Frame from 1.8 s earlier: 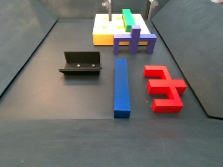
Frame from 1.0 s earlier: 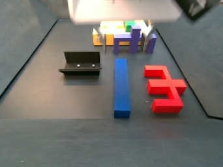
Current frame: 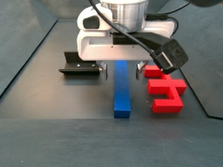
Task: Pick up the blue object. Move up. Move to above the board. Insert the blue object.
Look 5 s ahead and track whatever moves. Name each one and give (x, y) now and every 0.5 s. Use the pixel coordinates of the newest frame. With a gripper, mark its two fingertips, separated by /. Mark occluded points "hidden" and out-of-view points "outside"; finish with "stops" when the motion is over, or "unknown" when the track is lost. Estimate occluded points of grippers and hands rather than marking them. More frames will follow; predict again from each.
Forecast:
long blue bar: (122, 87) (122, 87) (123, 87) (124, 87) (125, 87) (127, 87) (127, 78) (138, 36) (146, 5) hidden hidden
gripper: (106, 77)/(135, 77) (108, 82)/(135, 82) (108, 83)/(136, 83) (116, 83)/(128, 83) (116, 84)/(129, 83) (117, 83)/(130, 83) (118, 72)/(132, 72) (121, 30)/(139, 30) outside outside outside

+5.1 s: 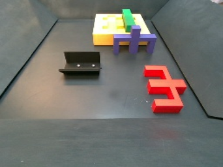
long blue bar: hidden hidden hidden hidden hidden (114, 15) (114, 20) (112, 21) stops
gripper: outside outside outside outside (110, 2)/(118, 2) (109, 13)/(117, 13) (109, 17)/(117, 17) (107, 18)/(115, 18) stops

